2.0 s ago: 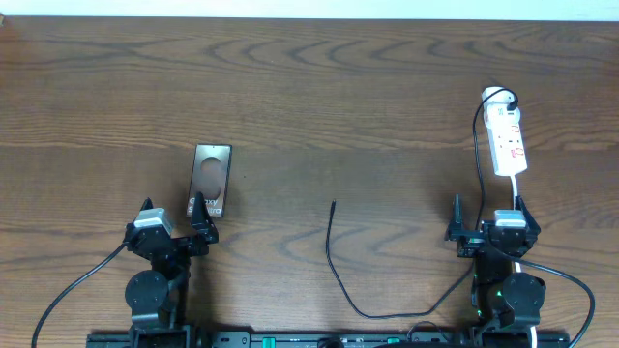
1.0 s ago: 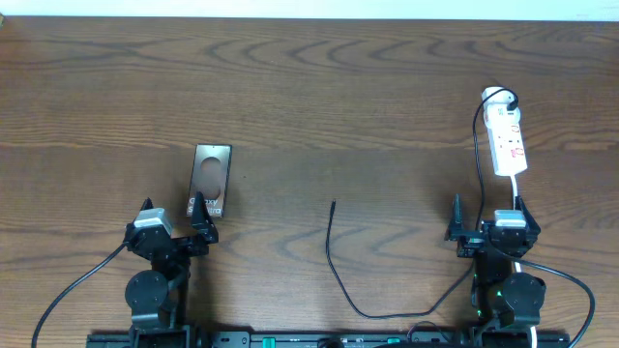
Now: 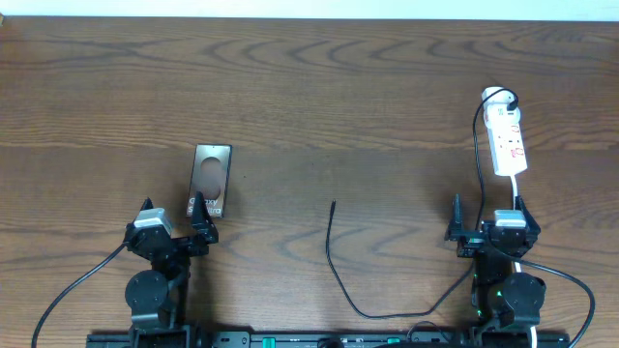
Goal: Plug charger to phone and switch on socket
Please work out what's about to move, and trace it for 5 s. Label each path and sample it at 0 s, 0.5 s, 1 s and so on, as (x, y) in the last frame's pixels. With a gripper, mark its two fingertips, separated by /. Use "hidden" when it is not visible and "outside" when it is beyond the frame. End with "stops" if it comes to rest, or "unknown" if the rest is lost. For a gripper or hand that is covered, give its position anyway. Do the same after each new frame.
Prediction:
robot's left gripper: (155, 201)/(200, 195) (155, 201)/(200, 195) (155, 201)/(200, 195) (155, 201)/(200, 195) (156, 201)/(202, 196) (145, 152)/(197, 147) (152, 108)/(202, 110) (167, 127)/(211, 128) (169, 138)/(216, 141) (179, 165)/(223, 167) (190, 174)/(231, 178)

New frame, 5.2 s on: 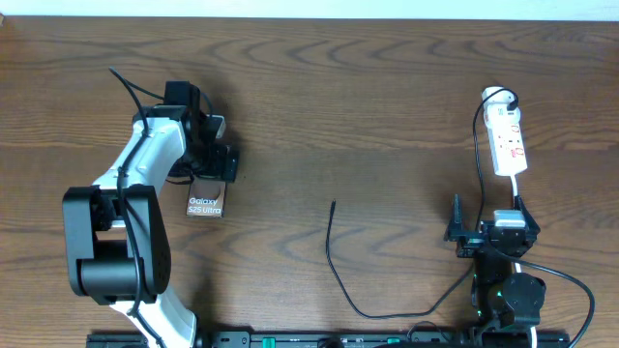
robot's left gripper: (193, 170)/(233, 174) (192, 169)/(233, 171) (187, 169)/(229, 171) (188, 176)/(230, 178) (188, 176)/(230, 178) (189, 179)/(230, 181) stops

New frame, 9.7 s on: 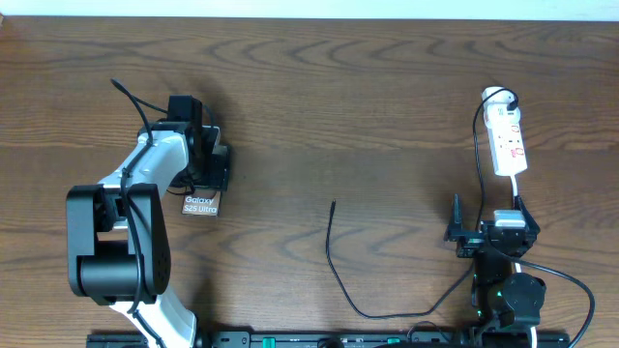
Galaxy S25 Ultra phone: (205, 181) (203, 168) (205, 130) (251, 129) (261, 133) (266, 135) (263, 140) (240, 161) (221, 185) (217, 190) (217, 190)
robot's left gripper: (192, 181)/(223, 183) (192, 179)/(222, 182) (195, 130)/(229, 131) (243, 138)/(265, 123) (261, 148)/(270, 114) (270, 151)/(271, 112) (270, 151)/(271, 112) (230, 174)/(239, 139) (209, 204)/(220, 172) stops
robot's right gripper: (458, 197)/(513, 198) (458, 197)/(513, 198) (458, 197)/(513, 198) (458, 197)/(513, 198) (458, 197)/(513, 198) (458, 197)/(513, 198) (458, 197)/(513, 198) (458, 197)/(513, 198) (458, 197)/(514, 198) (442, 196)/(498, 188) (423, 163)/(468, 150)

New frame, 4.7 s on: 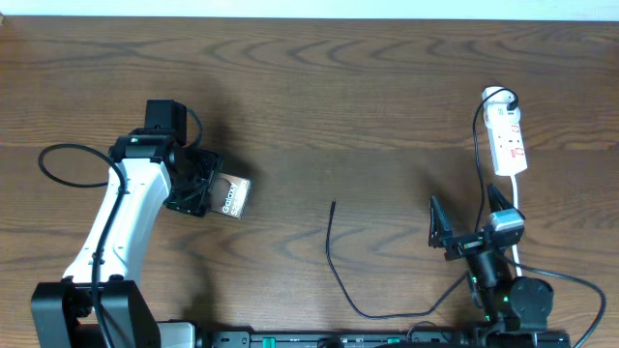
Galaxy S25 Ultra phone: (217, 190) (217, 190) (219, 190) (225, 189) (240, 187) (254, 187) (259, 187) (261, 187) (263, 187) stops
robot's left gripper: (206, 204)/(218, 172) (206, 205)/(218, 172) (207, 204)/(217, 172) (221, 203)/(226, 170) (237, 204)/(242, 170) (251, 202)/(256, 168) (259, 202)/(263, 168) (260, 203)/(265, 169) (262, 203)/(267, 169) stops
robot's right gripper: (434, 198)/(486, 187) (401, 138)/(435, 128) (338, 132)/(348, 143) (276, 173)/(294, 179) (261, 181)/(283, 186) (257, 185)/(278, 189) (258, 186)/(275, 189) (260, 187)/(273, 189) (261, 186)/(273, 188) stops

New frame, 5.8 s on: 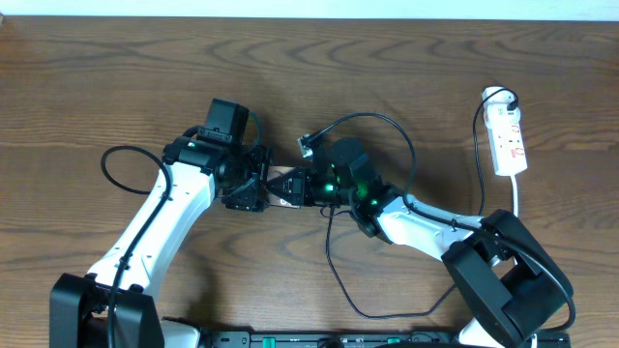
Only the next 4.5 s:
Galaxy S25 Ultra phone: (268, 186) (268, 186) (268, 186) (276, 177) (285, 159) (294, 137) (294, 122) (290, 118) (271, 130) (268, 127)
robot's left gripper: (266, 201)/(271, 166) (266, 201)/(271, 166) (266, 204)/(273, 162) (265, 203)/(275, 160) (252, 194)/(263, 151) (237, 156)/(249, 116) (246, 124)/(255, 85) (258, 127)/(261, 91) (262, 125)/(266, 94) (260, 122)/(262, 95)
robot's right gripper: (268, 186)/(269, 186) (268, 186)/(269, 186) (268, 186)/(269, 186) (272, 182)/(273, 182) (303, 164)/(304, 165) (305, 135)/(305, 136) (304, 121)/(304, 122) (301, 115)/(301, 116) (273, 131)/(273, 131) (272, 128)/(272, 129)

